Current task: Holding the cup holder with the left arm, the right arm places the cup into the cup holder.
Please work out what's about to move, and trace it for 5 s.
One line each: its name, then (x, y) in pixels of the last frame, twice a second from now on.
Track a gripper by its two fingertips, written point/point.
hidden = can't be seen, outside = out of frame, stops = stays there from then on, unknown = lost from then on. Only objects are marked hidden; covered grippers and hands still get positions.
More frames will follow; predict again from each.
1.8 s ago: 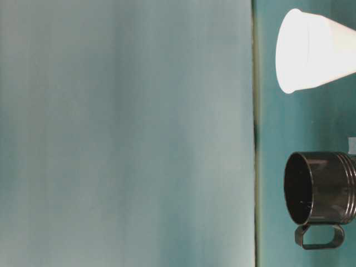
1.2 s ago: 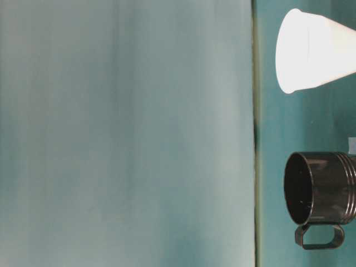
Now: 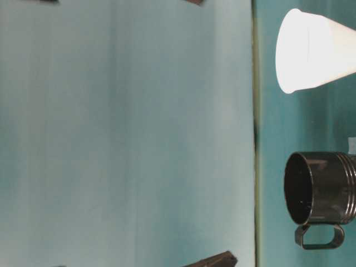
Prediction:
left gripper: (236, 260)/(232, 255) (253, 258)/(249, 253) (265, 258)/(261, 253) (266, 261)/(257, 252) (286, 260)/(266, 245) (324, 250)/(293, 233) (346, 241)/(313, 226) (353, 242)/(318, 228) (354, 243)/(319, 229) (347, 238)/(331, 231) (343, 236)/(338, 233)
right gripper: (201, 2)/(199, 0) (234, 19)/(231, 17) (259, 32)/(257, 30) (255, 36)/(254, 34) (253, 39)/(252, 38) (266, 42)/(263, 40) (289, 47)/(282, 45) (301, 51)/(292, 49) (304, 52)/(295, 50) (300, 53)/(296, 51) (299, 56)/(297, 54)

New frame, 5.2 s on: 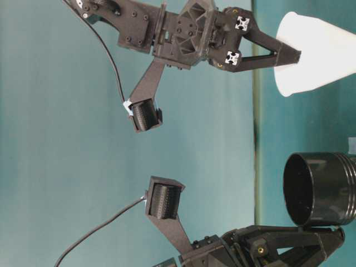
white paper cup: (316, 54) (313, 49) (280, 47) (226, 61) (187, 71) (177, 79) (190, 83) (215, 93) (242, 95) (249, 97) (252, 98)
black metal cup holder with handle: (327, 193) (311, 189) (297, 183) (293, 170) (289, 147) (285, 121) (281, 106) (283, 106) (289, 107) (292, 107) (293, 107)
left gripper: (343, 236)/(338, 233) (326, 231)/(321, 228) (313, 226)/(309, 222) (307, 214)/(303, 210) (303, 191)/(299, 187) (300, 165)/(297, 161) (296, 149)/(293, 146) (296, 150)/(293, 146) (299, 150)/(296, 146) (301, 150)/(298, 146) (303, 150)/(299, 146)
right gripper: (300, 57)/(298, 55) (296, 50)/(294, 48) (258, 46)/(256, 45) (197, 56)/(197, 51) (153, 64)/(156, 57) (143, 70)/(147, 63) (156, 73)/(160, 66) (188, 83)/(189, 75) (218, 86)/(219, 79) (226, 89)/(227, 83) (230, 91)/(231, 85)

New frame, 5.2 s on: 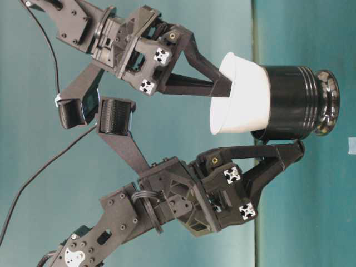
white paper cup: (253, 98) (258, 102) (258, 102) (258, 102) (258, 101) (270, 100) (289, 99) (302, 98) (302, 99) (301, 97) (303, 101)
black metal cup holder with handle: (294, 107) (296, 107) (296, 107) (296, 107) (296, 107) (308, 106) (327, 104) (341, 104) (343, 105) (341, 103) (343, 106)
left gripper: (303, 150)/(300, 146) (305, 150)/(301, 147) (305, 150)/(301, 147) (305, 150)/(301, 147) (305, 150)/(302, 147) (317, 149)/(313, 146) (335, 149)/(332, 145) (349, 149)/(345, 145) (350, 150)/(346, 146) (351, 149)/(339, 145) (355, 153)/(328, 150)
right gripper: (230, 91)/(231, 85) (238, 97)/(230, 79) (239, 98)/(231, 80) (239, 100)/(232, 79) (238, 94)/(233, 75) (229, 81)/(226, 66) (216, 70)/(215, 56) (212, 65)/(212, 52) (212, 64)/(212, 50) (215, 61)/(214, 48) (215, 60)/(215, 47)

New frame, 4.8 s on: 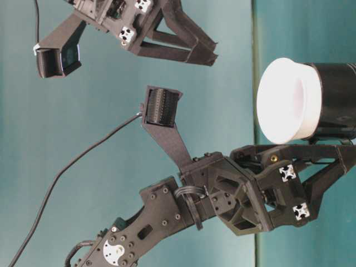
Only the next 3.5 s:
left gripper: (355, 153)/(328, 150) (355, 153)/(327, 150) (336, 153)/(306, 151) (318, 156)/(288, 153) (306, 164)/(278, 160) (301, 176)/(274, 169) (298, 176)/(271, 169) (298, 176)/(271, 169)
right gripper: (215, 61)/(215, 47) (216, 60)/(215, 47) (218, 58)/(217, 46) (217, 57)/(217, 46) (207, 50)/(210, 41) (195, 47)/(200, 38) stops

